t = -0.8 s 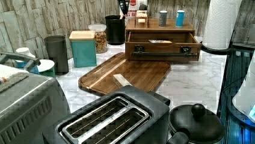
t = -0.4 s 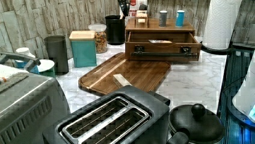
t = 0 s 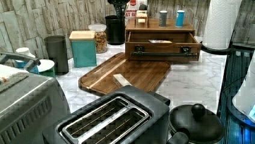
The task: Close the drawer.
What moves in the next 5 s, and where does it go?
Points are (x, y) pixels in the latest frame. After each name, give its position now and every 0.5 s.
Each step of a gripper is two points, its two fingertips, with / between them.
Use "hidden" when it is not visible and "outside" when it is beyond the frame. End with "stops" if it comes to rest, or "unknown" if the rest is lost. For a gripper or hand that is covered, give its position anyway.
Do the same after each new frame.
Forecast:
wooden drawer with black handle: (162, 46) (162, 46) (162, 46) (162, 46) (162, 46) (162, 46) (162, 46) (162, 46) (161, 45) (161, 43) (160, 39)
robot gripper: (122, 28)/(121, 23) (122, 34)/(121, 29) (123, 39)/(122, 34) (129, 48)/(128, 44) (138, 58)/(138, 55) (150, 64)/(150, 62) (157, 67)/(157, 64) (164, 66)/(163, 64) (169, 64)/(168, 62) (164, 62)/(164, 60) (153, 55)/(153, 53)

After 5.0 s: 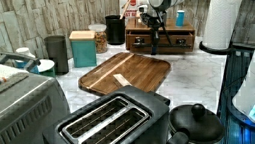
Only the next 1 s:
robot gripper: (153, 55)/(153, 53) (152, 53)/(152, 51) (151, 51)/(151, 49)

